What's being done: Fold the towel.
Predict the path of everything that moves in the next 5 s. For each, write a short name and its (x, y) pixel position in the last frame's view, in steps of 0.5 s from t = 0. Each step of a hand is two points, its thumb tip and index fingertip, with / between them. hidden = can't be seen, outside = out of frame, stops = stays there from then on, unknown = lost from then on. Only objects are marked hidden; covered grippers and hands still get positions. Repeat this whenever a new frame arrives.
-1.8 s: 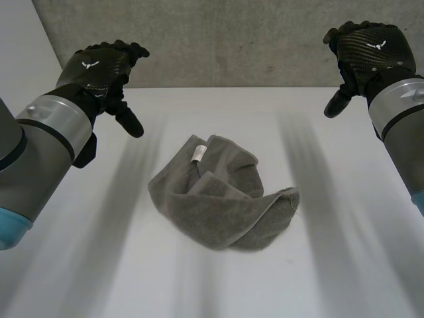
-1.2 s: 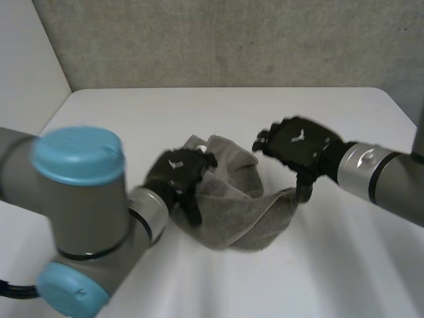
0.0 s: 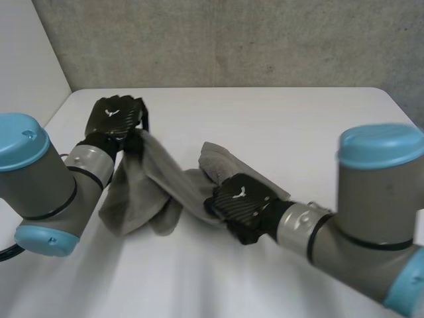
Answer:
gray towel: (191, 188) (189, 194) (187, 197) (187, 197) (184, 191) (192, 185) (213, 178) (222, 193) (224, 206) (228, 200) (232, 188)
left robot hand: (137, 140)/(146, 129) (121, 154)/(127, 142) (99, 164)/(111, 96) (129, 220)/(151, 155) (155, 232)/(180, 175) (157, 201)/(168, 169) (132, 157)/(137, 136) (126, 161)/(134, 139) (138, 231)/(162, 188) (139, 242)/(168, 195) (134, 200)/(154, 168)
right robot hand: (223, 219)/(207, 205) (270, 210)/(248, 158) (242, 246)/(219, 202) (229, 240)/(207, 209) (230, 213)/(213, 190) (264, 186)/(252, 168) (301, 148)/(292, 132) (310, 142)/(300, 128) (313, 160)/(304, 147) (321, 160)/(311, 146) (327, 150)/(314, 137)

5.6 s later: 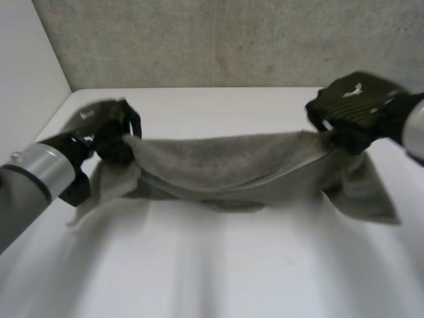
gray towel: (237, 174) (224, 163) (215, 161) (209, 171) (205, 178) (204, 178) (202, 176) (198, 177) (203, 186) (210, 197) (212, 202)
left robot hand: (127, 150)/(137, 136) (129, 146)/(138, 133) (129, 146)/(139, 126) (127, 151)/(137, 110) (132, 166)/(146, 110) (168, 221)/(196, 170) (196, 229)/(219, 175) (202, 210)/(216, 152) (178, 193)/(187, 150) (148, 177)/(153, 154) (137, 170)/(141, 154)
right robot hand: (335, 138)/(318, 127) (308, 154)/(288, 139) (293, 173)/(271, 150) (296, 197)/(272, 159) (299, 216)/(275, 172) (298, 219)/(282, 195) (299, 199)/(287, 178) (289, 176)/(281, 159) (291, 169)/(284, 155) (296, 165)/(290, 156) (271, 177)/(264, 163)

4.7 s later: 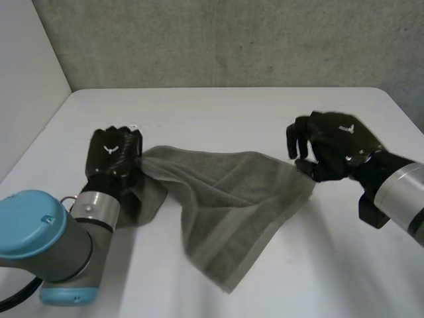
gray towel: (213, 201) (211, 202) (210, 204) (207, 204) (203, 200) (200, 196) (198, 195) (202, 186) (222, 166) (208, 89) (201, 110)
left robot hand: (136, 171)/(139, 155) (138, 170)/(143, 154) (140, 168)/(146, 153) (145, 170)/(152, 154) (159, 185)/(168, 168) (173, 199)/(183, 181) (168, 229)/(190, 182) (162, 211)/(175, 180) (127, 155)/(136, 140) (95, 73)/(107, 68) (102, 104)/(110, 98)
right robot hand: (298, 164)/(292, 156) (253, 187)/(245, 168) (207, 210)/(198, 180) (180, 223)/(170, 188) (225, 201)/(215, 179) (269, 179)/(260, 170) (284, 209)/(263, 175) (262, 212)/(239, 182) (305, 165)/(290, 148) (303, 99)/(287, 81) (284, 137)/(271, 122)

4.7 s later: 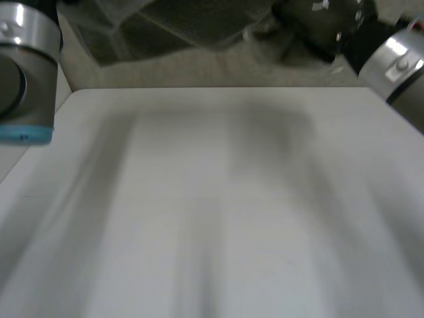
gray towel: (192, 17) (207, 172) (208, 174) (207, 175) (203, 173) (199, 167) (203, 157) (231, 172) (212, 111) (218, 157) (220, 176)
left robot hand: (74, 1)/(86, 0) (120, 173)/(126, 163) (113, 157)/(121, 148) (107, 147)/(116, 139) (101, 143)/(109, 135) (92, 140)/(100, 131) (83, 125)/(94, 115) (97, 137)/(110, 127) (106, 70)/(115, 54) (113, 143)/(124, 131) (124, 182)/(140, 160)
right robot hand: (292, 32)/(275, 12) (279, 207)/(268, 195) (288, 201)/(275, 157) (276, 204)/(266, 153) (259, 207)/(257, 177) (295, 191)/(288, 175) (304, 165)/(293, 149) (339, 141)/(325, 129) (331, 55)/(315, 23) (307, 157)/(289, 135) (300, 199)/(283, 181)

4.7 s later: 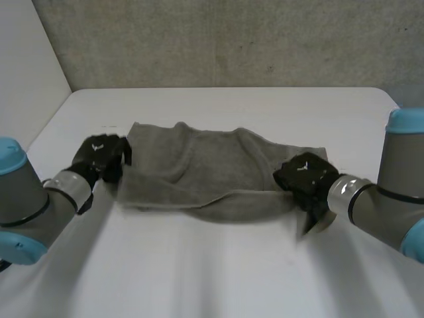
gray towel: (221, 176) (220, 176) (220, 176) (219, 176) (222, 176) (221, 174) (221, 176) (228, 178) (241, 169) (231, 115) (223, 107)
left robot hand: (116, 172)/(128, 162) (129, 189)/(149, 159) (142, 205)/(170, 156) (150, 213)/(177, 165) (130, 182)/(137, 144) (111, 168)/(118, 140) (118, 187)/(127, 159) (111, 183)/(124, 157) (99, 151)/(116, 128) (108, 81)/(119, 57) (105, 116)/(112, 88)
right robot hand: (297, 198)/(278, 180) (302, 200)/(285, 183) (306, 203)/(293, 186) (308, 204)/(295, 188) (307, 206)/(294, 190) (307, 205)/(295, 189) (307, 206)/(295, 190) (329, 194)/(312, 176) (366, 150)/(341, 130) (338, 79)/(319, 56) (323, 124)/(305, 100)

